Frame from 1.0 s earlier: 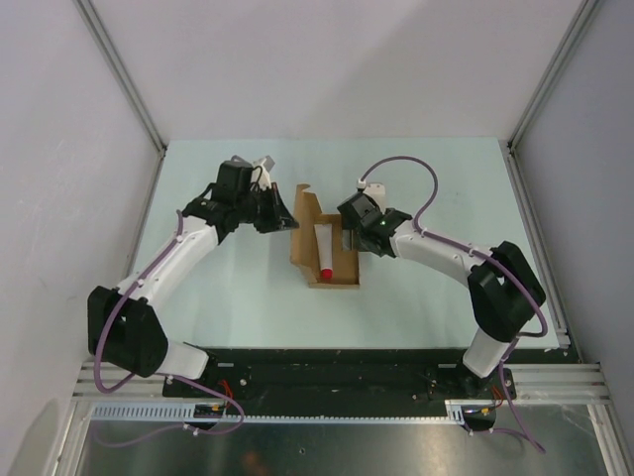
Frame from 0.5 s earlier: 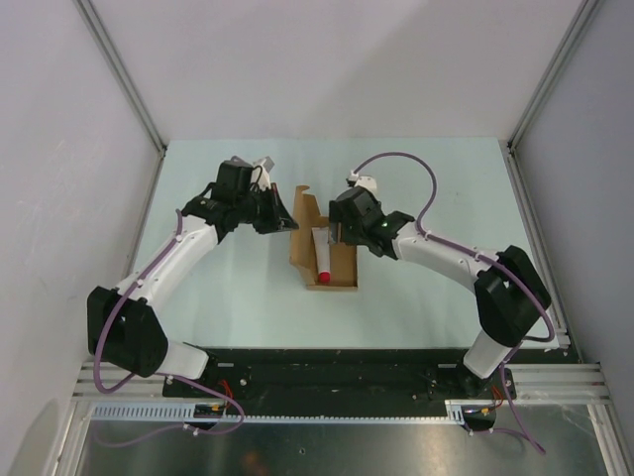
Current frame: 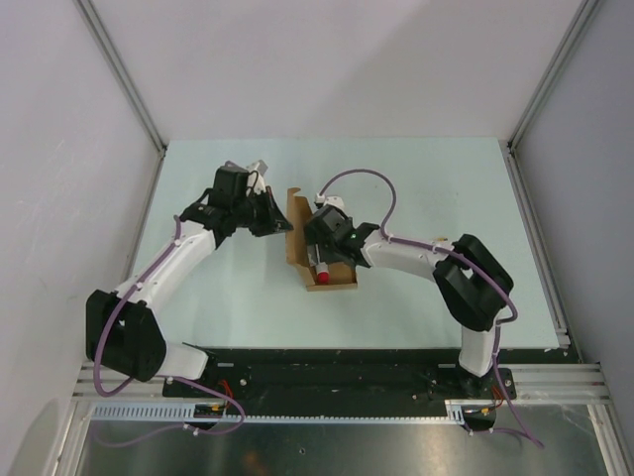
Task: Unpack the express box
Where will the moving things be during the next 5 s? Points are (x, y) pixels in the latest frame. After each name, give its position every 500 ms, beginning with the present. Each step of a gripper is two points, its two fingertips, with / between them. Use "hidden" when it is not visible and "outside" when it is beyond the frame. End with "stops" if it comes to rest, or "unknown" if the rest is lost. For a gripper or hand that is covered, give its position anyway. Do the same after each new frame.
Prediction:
brown cardboard box: (321, 246) (319, 246) (315, 244) (313, 238) (309, 233) (293, 239) (288, 246) stops
white tube with red cap: (320, 254) (321, 253) (327, 247) (341, 225) (357, 210) (368, 228) (369, 239) stops
robot's left gripper: (292, 228)/(292, 228) (288, 227)/(288, 227) (282, 227)/(282, 227) (276, 229)/(276, 229) (264, 227)/(264, 227) (257, 224)/(258, 224) (250, 214)/(267, 210) (232, 202)/(264, 198) (197, 222)/(229, 215) (205, 233)/(236, 234) (209, 236)/(239, 238)
robot's right gripper: (313, 257)/(337, 252) (314, 263)/(332, 257) (322, 260)/(330, 258) (344, 223)/(351, 222) (356, 217)/(364, 217) (366, 240)/(374, 239) (359, 245)/(381, 244) (359, 221)/(392, 221) (410, 205)/(449, 214) (471, 215)/(509, 231) (473, 222)/(510, 237)

